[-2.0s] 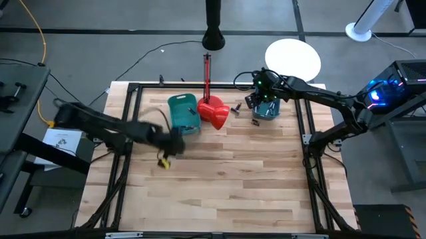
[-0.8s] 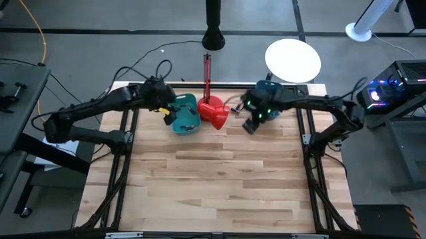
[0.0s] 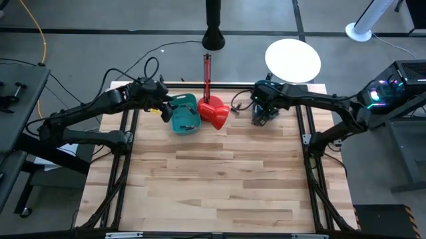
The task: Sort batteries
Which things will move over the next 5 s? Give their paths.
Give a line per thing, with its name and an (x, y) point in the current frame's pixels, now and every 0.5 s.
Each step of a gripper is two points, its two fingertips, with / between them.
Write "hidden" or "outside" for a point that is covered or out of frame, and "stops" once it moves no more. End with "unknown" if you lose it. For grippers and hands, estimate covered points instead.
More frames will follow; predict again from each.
blue plastic bin: (268, 101) (268, 101) (276, 104) (250, 120) (223, 137) (202, 151) stops
black battery: (255, 123) hidden (255, 123) (255, 123) (255, 123) (255, 123) hidden hidden hidden hidden (250, 131)
robot's right gripper: (262, 114)/(268, 108) (258, 118)/(263, 112) (266, 112)/(266, 112) (246, 143)/(246, 143) (210, 175)/(210, 175) (203, 170)/(203, 162) (241, 141)/(243, 133) (254, 121)/(260, 117) (255, 120)/(260, 114) (255, 123)/(259, 118) (252, 110)/(253, 110)

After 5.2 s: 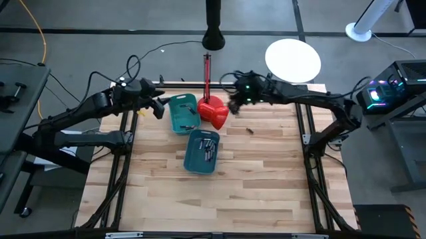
black battery: (250, 131) (249, 132) (249, 132) hidden hidden hidden hidden hidden (186, 123) stops
robot's right gripper: (232, 99)/(232, 99) (184, 99)/(185, 99) (192, 102)/(197, 94) (240, 120)/(245, 111) (245, 132)/(251, 126) (247, 135)/(247, 134) (222, 93)/(222, 93) (183, 96)/(185, 93) (219, 99)/(224, 91) (239, 100)/(247, 100) (237, 101)/(244, 103)

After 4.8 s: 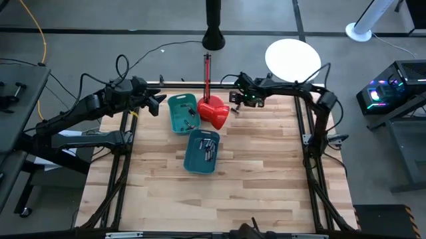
black battery: (238, 106) (239, 108) (246, 116) (247, 116) hidden hidden hidden (183, 102) (176, 111) stops
robot's right gripper: (237, 103)/(244, 104) (238, 106)/(243, 107) (256, 104)/(256, 104) (252, 107)/(254, 105) (247, 120)/(250, 113) (250, 106)/(250, 105) (211, 93)/(212, 92) (187, 97)/(189, 96) (205, 100)/(210, 92) (228, 108)/(235, 102) (232, 113)/(240, 112)

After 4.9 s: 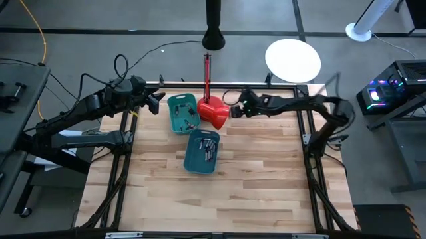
green plastic bin: (184, 114) (184, 114) (184, 114) (184, 114) (184, 114) (183, 115) (178, 122) (173, 130) (168, 139) (166, 147) (167, 147)
black battery: (184, 106) (184, 106) (184, 106) (184, 106) (184, 106) (184, 106) hidden hidden hidden hidden (164, 141)
black battery: (187, 122) (187, 122) (187, 122) (187, 122) (188, 122) (191, 124) (187, 131) (182, 138) (178, 148) (177, 155) (178, 155)
black battery: (177, 110) (176, 111) (175, 111) (175, 111) (175, 111) (175, 111) hidden hidden hidden hidden (158, 149)
black battery: (230, 114) hidden hidden hidden hidden (176, 118) hidden hidden hidden hidden (158, 155)
robot's left gripper: (158, 88)/(164, 93) (158, 88)/(164, 93) (158, 88)/(164, 93) (158, 88)/(164, 93) (159, 89)/(165, 94) (171, 113)/(175, 117) (182, 126)/(182, 126) (173, 140)/(173, 140) (163, 164)/(163, 164) (148, 147)/(148, 147) (144, 147)/(144, 147)
robot's right gripper: (234, 111)/(242, 110) (226, 114)/(234, 112) (246, 99)/(247, 98) (210, 90)/(211, 90) (182, 95)/(185, 94) (204, 88)/(209, 83) (230, 78)/(237, 72) stops

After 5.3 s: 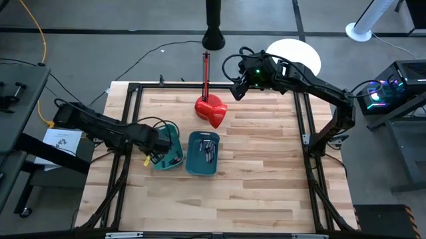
green plastic bin: (167, 147) (178, 149) stops
black battery: (178, 155) (188, 160) stops
robot's left gripper: (148, 147)/(148, 147) (164, 146)/(164, 146) (162, 138)/(162, 138) (179, 122)/(179, 122) (169, 124)/(169, 124) (172, 130)/(172, 130) stops
robot's right gripper: (232, 79)/(239, 73) (232, 80)/(239, 73) (244, 93)/(251, 86) (251, 119)/(258, 114) (249, 122)/(256, 118) (247, 134)/(249, 132) (250, 129)/(250, 129) (264, 132)/(264, 132) (263, 136)/(263, 136) (262, 140)/(262, 140) (262, 140)/(262, 140)

